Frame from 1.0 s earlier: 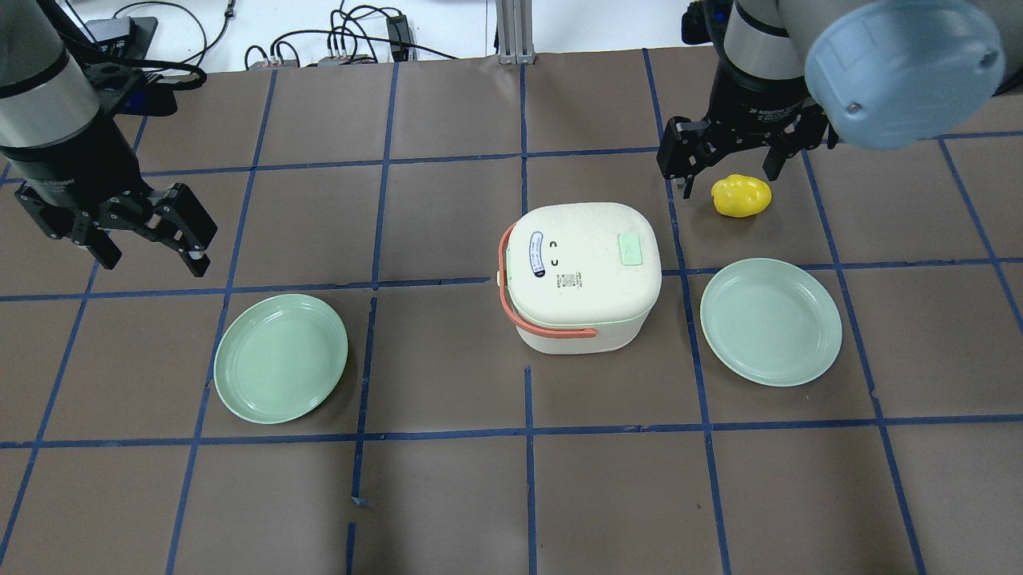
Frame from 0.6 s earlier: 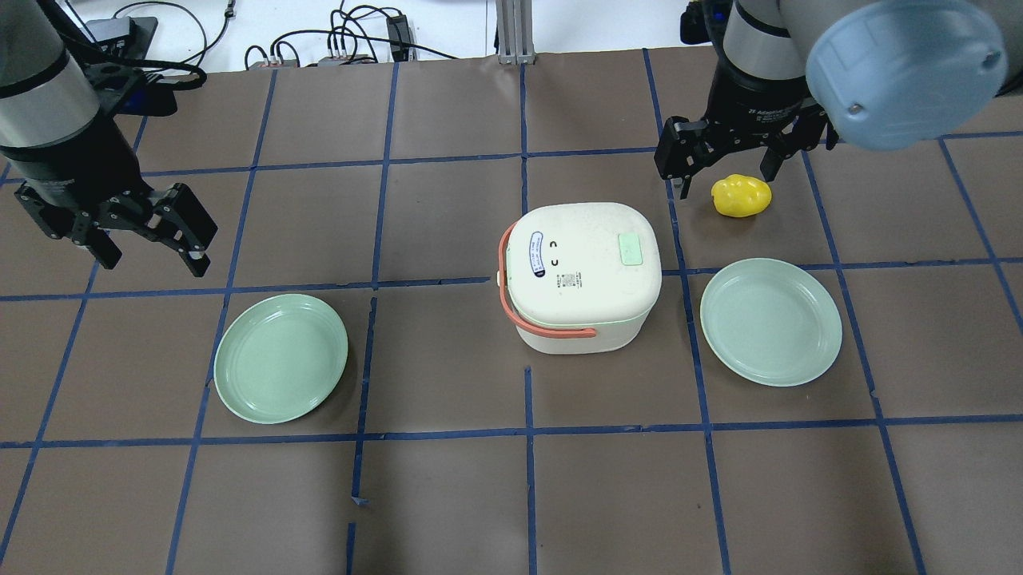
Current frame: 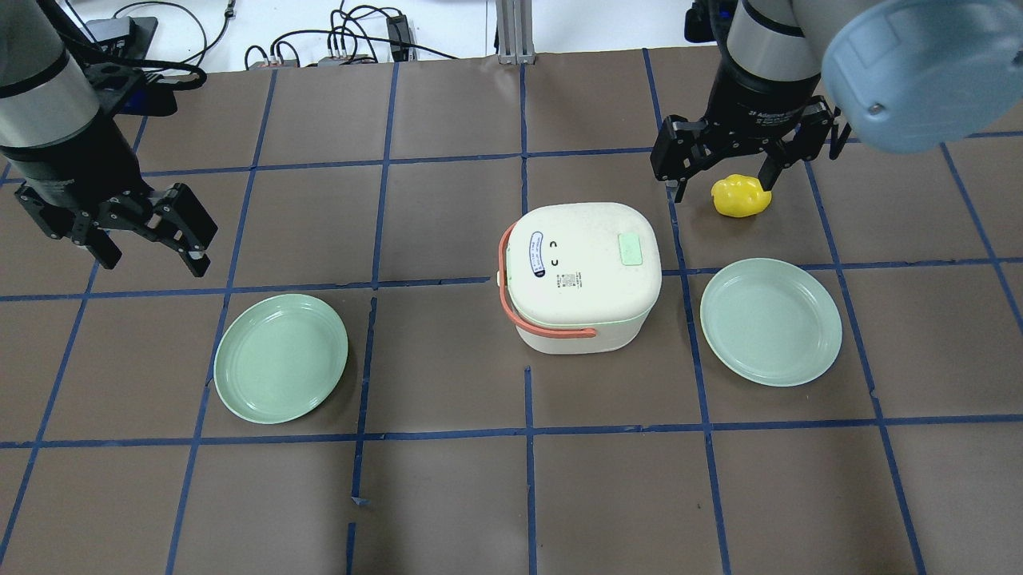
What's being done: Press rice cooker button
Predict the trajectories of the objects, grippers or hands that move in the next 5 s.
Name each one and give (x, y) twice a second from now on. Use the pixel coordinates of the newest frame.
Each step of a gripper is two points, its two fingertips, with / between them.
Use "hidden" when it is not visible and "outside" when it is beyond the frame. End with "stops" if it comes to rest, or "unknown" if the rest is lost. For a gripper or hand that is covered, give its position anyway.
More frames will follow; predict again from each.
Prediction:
robot's right gripper: (677, 195)/(760, 185) (676, 205)/(759, 198) (680, 203)/(763, 194) (663, 202)/(745, 192) (649, 200)/(727, 188) (651, 207)/(668, 204) (649, 210)/(650, 210) (634, 218)/(635, 218) (628, 231)/(630, 231) stops

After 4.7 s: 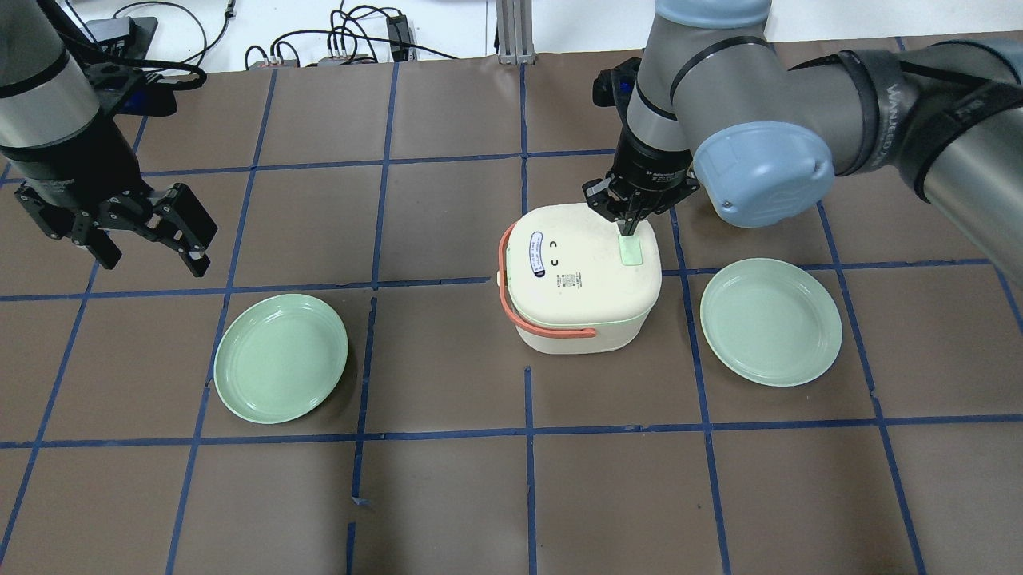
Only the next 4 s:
white rice cooker lid: (583, 264) (583, 264) (583, 264) (572, 252) (558, 237) (543, 229) (527, 227) (516, 225) (516, 225)
robot's right gripper: (623, 228)/(625, 228) (624, 229)/(626, 229) (625, 241)/(628, 241) (626, 240)/(633, 239) (637, 182)/(675, 178) (697, 154)/(778, 133) (711, 160)/(794, 143) (706, 196)/(791, 184) (697, 192)/(783, 185)

